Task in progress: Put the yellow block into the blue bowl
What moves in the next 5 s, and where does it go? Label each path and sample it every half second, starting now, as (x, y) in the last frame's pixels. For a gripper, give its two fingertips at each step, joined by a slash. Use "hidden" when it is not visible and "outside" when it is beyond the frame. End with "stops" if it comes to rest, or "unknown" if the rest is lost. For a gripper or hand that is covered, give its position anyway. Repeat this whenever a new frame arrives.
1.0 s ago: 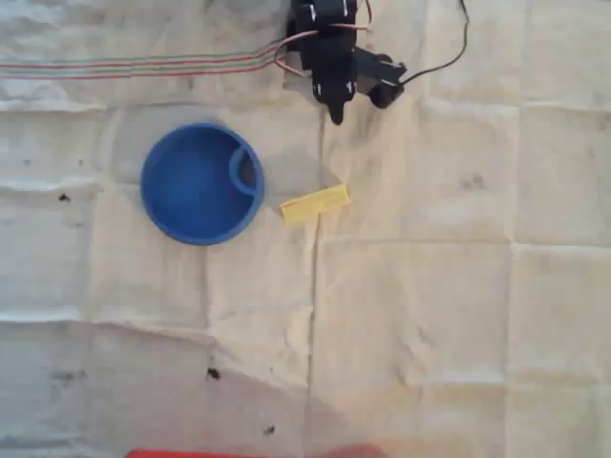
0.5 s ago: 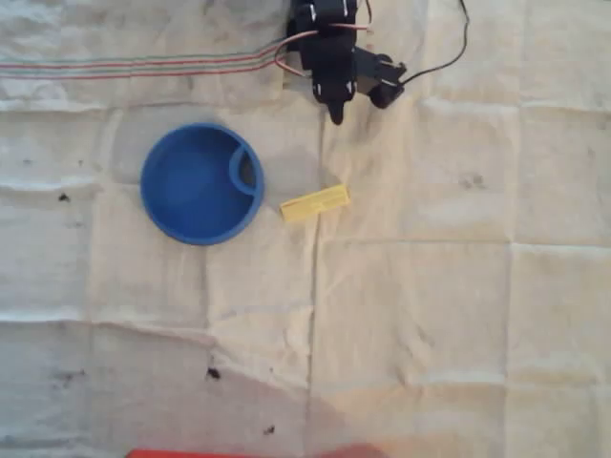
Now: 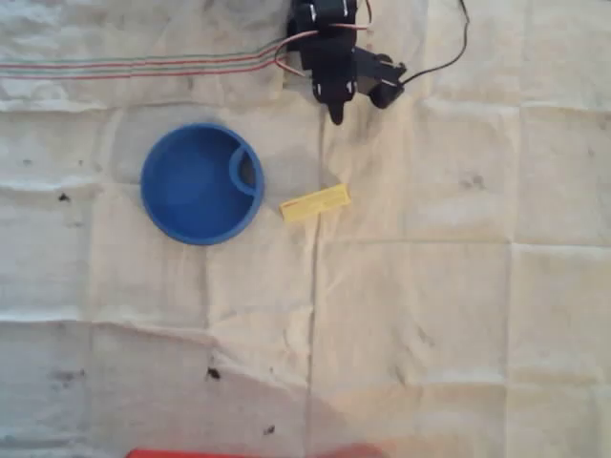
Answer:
yellow block: (315, 203) (315, 203) (315, 203) (315, 203) (315, 203) (315, 203) (315, 203) (315, 203) (314, 202) (302, 196) (256, 180)
gripper: (338, 120)/(338, 120) (343, 135)/(343, 135) (352, 150)/(353, 151) (340, 200)/(341, 203) (331, 181)/(332, 186) (323, 186)/(331, 214) (318, 182)/(326, 209) (318, 187)/(325, 210) (317, 190)/(320, 197) (314, 184)/(316, 191) (258, 176)/(258, 183)

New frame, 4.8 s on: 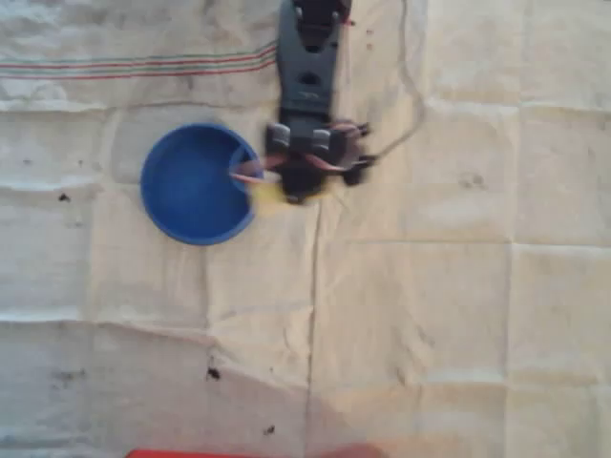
yellow block: (287, 191) (209, 164) (199, 183) (189, 203) stops
gripper: (298, 184)/(300, 192) (219, 159)/(217, 167) (192, 174)/(189, 182) (188, 192)/(183, 212) (222, 179)/(222, 181) (288, 151)/(288, 151) (342, 114)/(342, 114) (340, 131)/(340, 131) (339, 129)/(339, 129) (337, 128)/(337, 128) (335, 124)/(335, 124)

